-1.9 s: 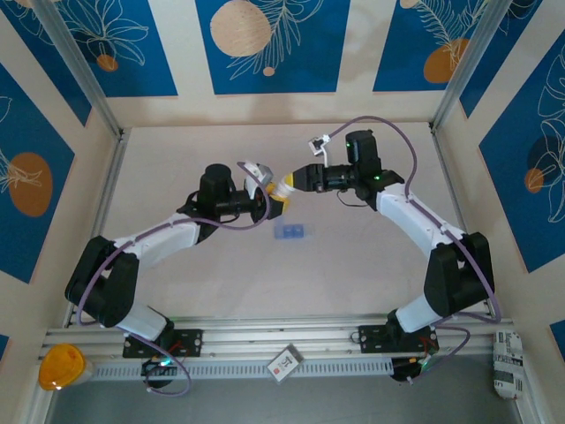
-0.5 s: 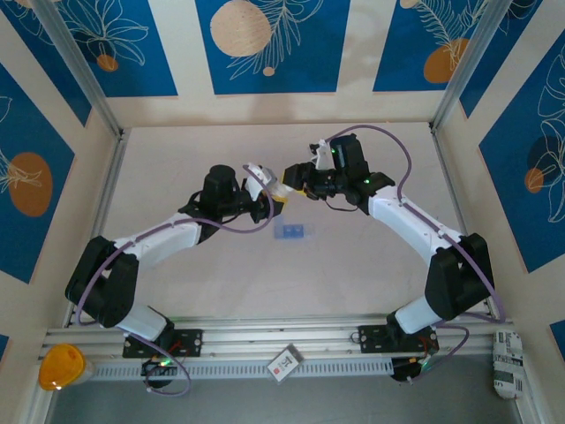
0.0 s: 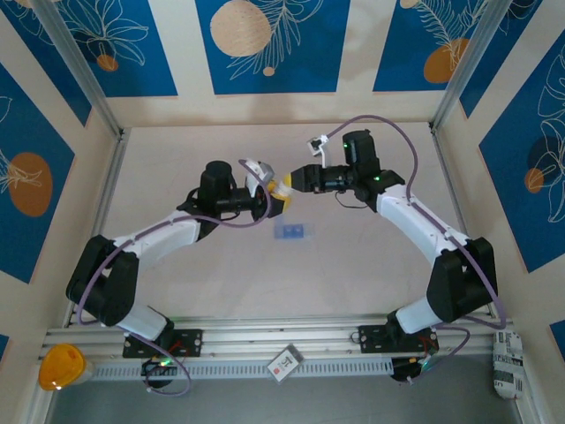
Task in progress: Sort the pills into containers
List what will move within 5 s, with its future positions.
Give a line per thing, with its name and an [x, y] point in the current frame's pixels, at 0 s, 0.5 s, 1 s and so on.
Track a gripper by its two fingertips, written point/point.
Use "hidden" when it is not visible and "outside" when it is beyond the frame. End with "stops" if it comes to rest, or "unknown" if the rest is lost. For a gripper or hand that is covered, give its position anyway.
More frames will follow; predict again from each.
white pill bottle: [279, 192] [284, 192] [275, 189] [266, 187] [262, 189] [258, 192] [255, 196] [256, 197] [257, 199] [255, 208] [253, 221]
white bottle cap: [287, 183] [307, 176] [332, 185] [343, 208] [345, 212] [346, 215] [346, 215] [346, 215] hidden hidden hidden
robot's left gripper: [284, 190]/[289, 200] [289, 195]/[292, 203] [273, 189]/[280, 198] [263, 188]/[272, 196] [258, 188]/[268, 195] [253, 196]/[263, 203] [251, 199]/[261, 206] [252, 201]/[262, 207] [253, 203]/[263, 209] [251, 211]/[261, 217] [253, 231]/[262, 237]
robot's right gripper: [286, 180]/[292, 180] [296, 175]/[301, 173] [329, 180]/[340, 184] [340, 206]/[352, 212] [338, 207]/[355, 215] [316, 200]/[328, 204] [304, 212]/[312, 214] [303, 222]/[311, 223] [298, 235]/[308, 236] [298, 224]/[318, 226] [296, 235]/[316, 235]

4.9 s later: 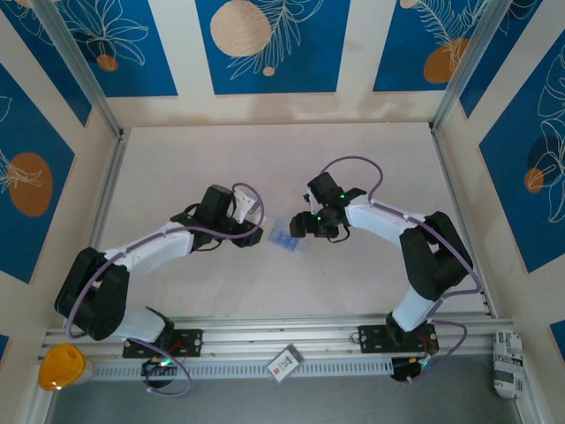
white pill bottle: [252, 218] [256, 231] [261, 234] stops
robot's left gripper: [252, 228]/[261, 233] [257, 238]/[266, 244] stops

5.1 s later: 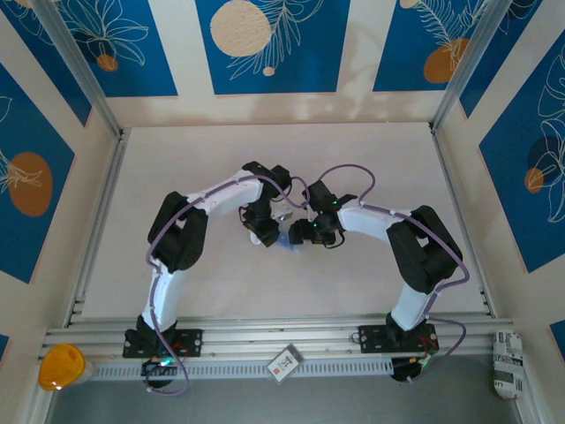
white pill bottle: [263, 235] [262, 233] [262, 233] [263, 236] [263, 236] [266, 235] [267, 235] [267, 234] [269, 226] [273, 207] [273, 182]
robot's left gripper: [258, 237]/[266, 245] [257, 235]/[265, 243] [257, 234]/[265, 243] [258, 237]/[266, 246] [257, 238]/[265, 247] [259, 238]/[267, 246] [258, 239]/[267, 247] [260, 239]/[268, 247] [263, 231]/[271, 239] [269, 205]/[278, 213] [276, 170]/[285, 180]
robot's right gripper: [294, 241]/[314, 241] [294, 241]/[314, 241] [294, 241]/[314, 241] [294, 241]/[314, 241] [294, 241]/[314, 241] [294, 241]/[314, 241] [294, 241]/[314, 241] [294, 241]/[314, 241] [294, 240]/[314, 241] [306, 218]/[326, 222] [338, 198]/[359, 206]

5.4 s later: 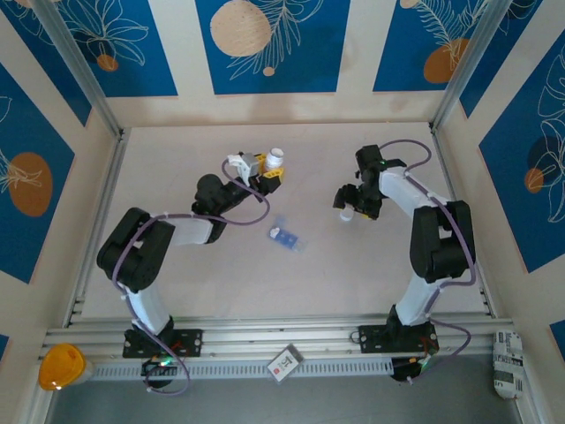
white pill bottle: [274, 163] [274, 166] [274, 170] [275, 173] [275, 182] [277, 188] [281, 191] [283, 192] [285, 194] stops
white bottle cap: [346, 215] [345, 212] [344, 209] [343, 207] hidden [307, 173] [295, 181] [293, 184] [292, 187] [292, 192] [291, 193]
robot's left gripper: [274, 158]/[282, 167] [274, 162]/[281, 171] [275, 165]/[282, 174] [275, 170]/[282, 180] [276, 178]/[282, 188] [279, 186]/[285, 196] [284, 189]/[289, 199] [286, 190]/[291, 201] [288, 191]/[293, 203] [290, 195]/[294, 207] [289, 197]/[293, 207]
robot's right gripper: [340, 208]/[361, 215] [338, 211]/[358, 215] [343, 216]/[356, 218] [338, 206]/[348, 207] [313, 170]/[323, 171] [303, 174]/[312, 175] [293, 183]/[302, 183] [290, 188]/[298, 188] [290, 190]/[299, 191] [292, 194]/[300, 195] [290, 195]/[298, 197]

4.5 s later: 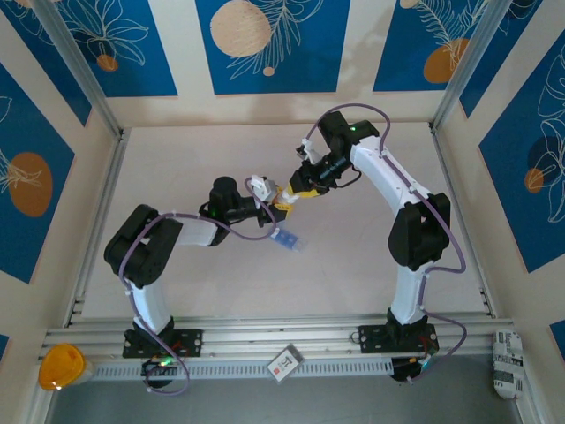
robot's right gripper: [292, 194]/[300, 195] [290, 195]/[298, 197] [287, 194]/[298, 197] [284, 190]/[303, 195] [295, 176]/[316, 181] [290, 172]/[311, 174] [286, 177]/[302, 177] [286, 178]/[300, 178] [288, 180]/[298, 180] stops

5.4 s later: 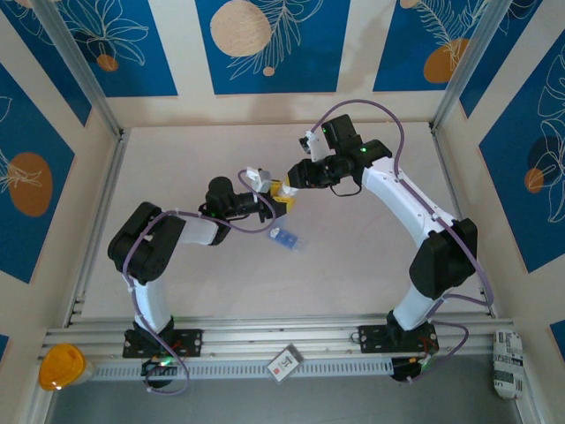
white pill bottle: [286, 190] [286, 192] [288, 190] [289, 188] [285, 184] [286, 178] stops
white bottle cap: [290, 185] [290, 187] [291, 185] [292, 182] [289, 176] [289, 170] stops
robot's left gripper: [291, 190]/[295, 200] [289, 190]/[294, 200] [288, 189]/[295, 199] [289, 186]/[297, 197] [287, 182]/[294, 192] [291, 175]/[293, 184] stops
robot's right gripper: [288, 183]/[296, 183] [287, 184]/[296, 185] [288, 183]/[297, 186] [286, 181]/[301, 187] [295, 163]/[316, 172] [292, 163]/[311, 161] [283, 169]/[300, 166] [288, 165]/[296, 163] stops

